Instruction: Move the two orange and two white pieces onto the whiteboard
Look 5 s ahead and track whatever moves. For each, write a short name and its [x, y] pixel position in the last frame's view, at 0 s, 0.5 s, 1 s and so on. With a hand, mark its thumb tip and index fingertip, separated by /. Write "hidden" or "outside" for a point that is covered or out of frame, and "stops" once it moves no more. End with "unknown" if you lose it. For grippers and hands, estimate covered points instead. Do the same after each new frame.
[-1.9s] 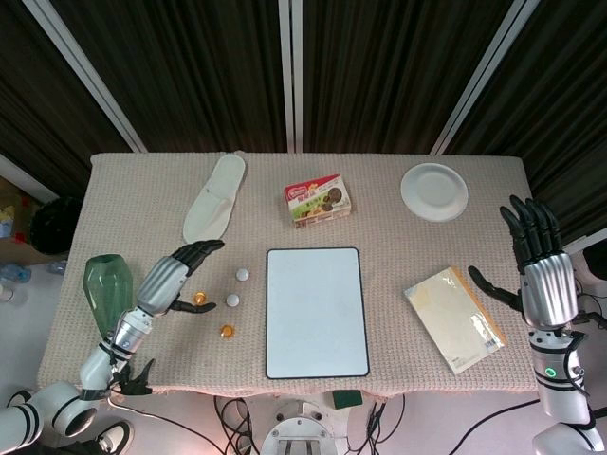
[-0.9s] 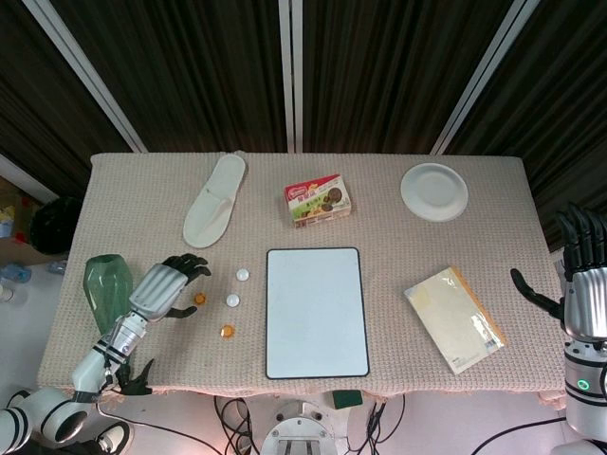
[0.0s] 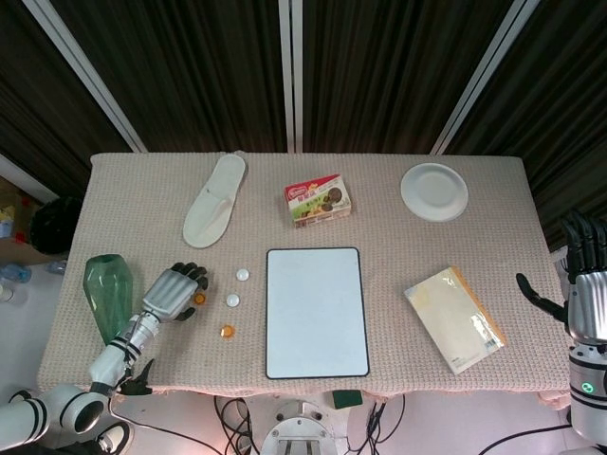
orange round piece: [199, 299] [199, 299] [199, 298] [203, 294] [236, 289] [283, 293] [304, 288] [310, 288] stops
left robot hand: [193, 310]/[204, 288] [194, 310]/[203, 291] [197, 306]/[204, 291] [201, 302]/[208, 287] [232, 297]/[241, 283] [279, 300]/[290, 288] [299, 294]/[314, 278] [291, 296]/[324, 262] [250, 301]/[278, 267] [228, 326]/[252, 296] [222, 342]/[242, 316]
right robot hand: [520, 275]/[562, 220] [517, 278]/[557, 224] [517, 278]/[554, 222] [518, 276]/[555, 220] [536, 270]/[585, 214] [555, 271]/[604, 217] [556, 273]/[605, 219] [553, 273]/[605, 219] [549, 272]/[604, 217] [544, 272]/[596, 218] [542, 273]/[593, 219]

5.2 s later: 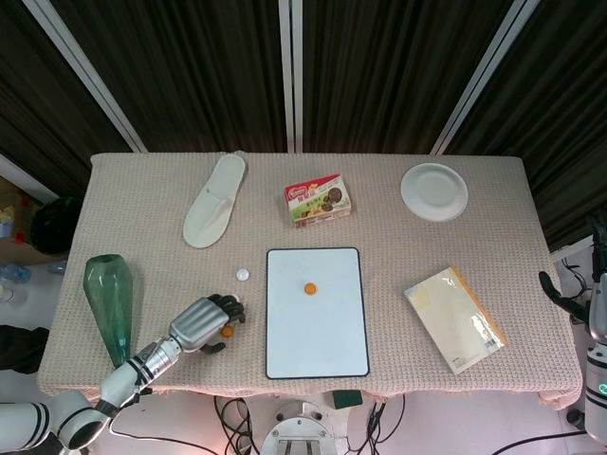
orange round piece: [227, 331] [227, 331] [225, 332] [226, 331] [237, 320] [254, 304] [280, 289] [291, 286] [293, 289] stops
left robot hand: [224, 345]/[242, 321] [222, 340]/[233, 325] [221, 340]/[232, 326] [222, 338]/[232, 324] [233, 328]/[243, 313] [249, 311]/[260, 297] [275, 297]/[286, 283] [287, 294]/[297, 281] [289, 296]/[299, 283] stops
right robot hand: [543, 273]/[593, 219] [542, 273]/[591, 219] [537, 273]/[584, 219] [535, 274]/[582, 219] [542, 273]/[591, 218] [553, 271]/[604, 217] [563, 270]/[605, 216] stops

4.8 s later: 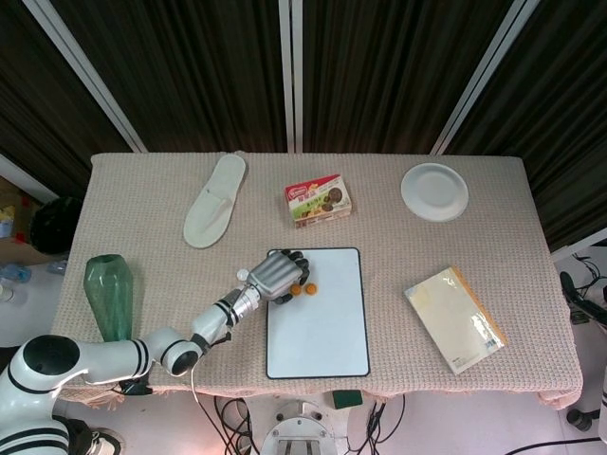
left robot hand: [291, 296]/[302, 283] [293, 297]/[303, 284] [293, 297]/[303, 284] [294, 296]/[309, 280] [285, 294]/[300, 279] [247, 286]/[259, 267] [230, 284]/[240, 262] [237, 288]/[249, 264] [238, 285]/[247, 266] [240, 283]/[247, 268] [242, 281]/[249, 268]
right robot hand: [563, 274]/[605, 219] [563, 274]/[605, 219] [564, 274]/[605, 219] [565, 274]/[605, 219] [564, 272]/[605, 218] [555, 271]/[605, 217] [550, 271]/[604, 216] stops

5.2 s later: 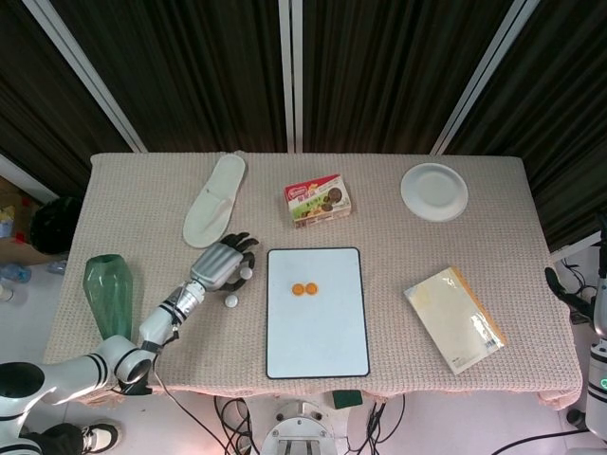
white round piece: [246, 273] [291, 275] [307, 275] [305, 273] stops
left robot hand: [244, 281]/[251, 267] [287, 282]/[297, 269] [303, 282]/[313, 270] [302, 279]/[311, 267] [299, 278]/[311, 265] [287, 281]/[301, 265] [265, 288]/[278, 270] [234, 297]/[247, 277] [228, 308]/[239, 288] [228, 311]/[239, 293] [229, 309]/[237, 293]
right robot hand: [548, 269]/[600, 214] [553, 267]/[605, 213] [558, 269]/[605, 215] [559, 269]/[605, 215] [559, 269]/[605, 215] [556, 268]/[605, 214] [551, 267]/[605, 211] [547, 266]/[598, 210] [539, 266]/[587, 210] [535, 266]/[582, 209] [534, 266]/[580, 210]

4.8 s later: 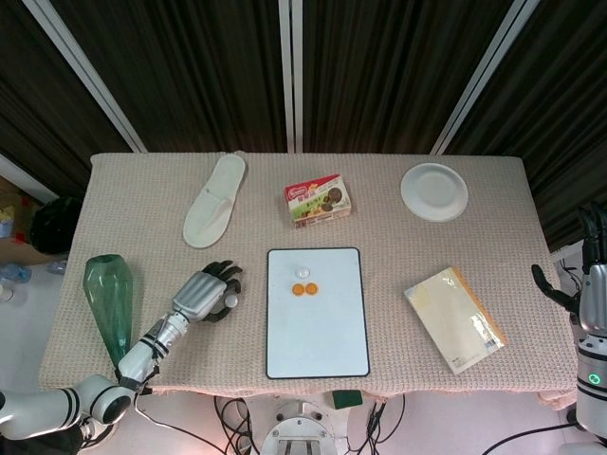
white round piece: [231, 300] [231, 301] [253, 284] [275, 276] [286, 271] stops
left robot hand: [229, 309]/[238, 292] [229, 309]/[235, 295] [249, 292]/[258, 279] [271, 282]/[279, 270] [283, 278]/[291, 265] [283, 279]/[291, 266] [286, 280]/[294, 268] stops

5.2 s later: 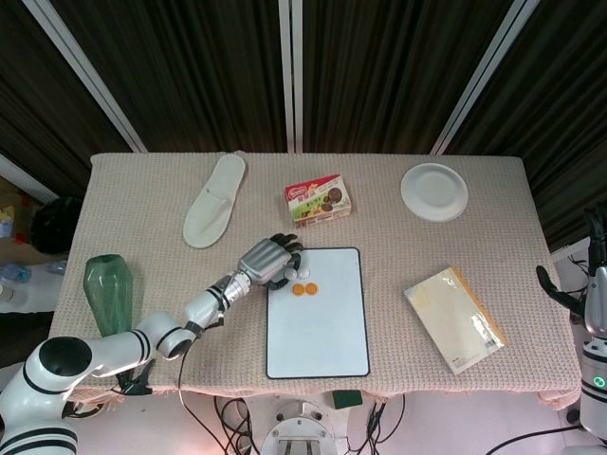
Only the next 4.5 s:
left robot hand: [287, 280]/[296, 268] [286, 278]/[312, 242] [285, 278]/[311, 242] [285, 281]/[311, 244] [286, 280]/[313, 243] [288, 280]/[314, 243] [288, 279]/[314, 243] [251, 272]/[274, 230] [163, 286]/[164, 233] [101, 320]/[82, 264]
right robot hand: [540, 267]/[587, 210] [539, 267]/[586, 210] [538, 268]/[586, 211] [539, 268]/[587, 212] [540, 268]/[589, 212] [542, 268]/[590, 212] [543, 268]/[592, 213] [545, 272]/[594, 217] [551, 293]/[589, 238] [555, 317]/[581, 260]

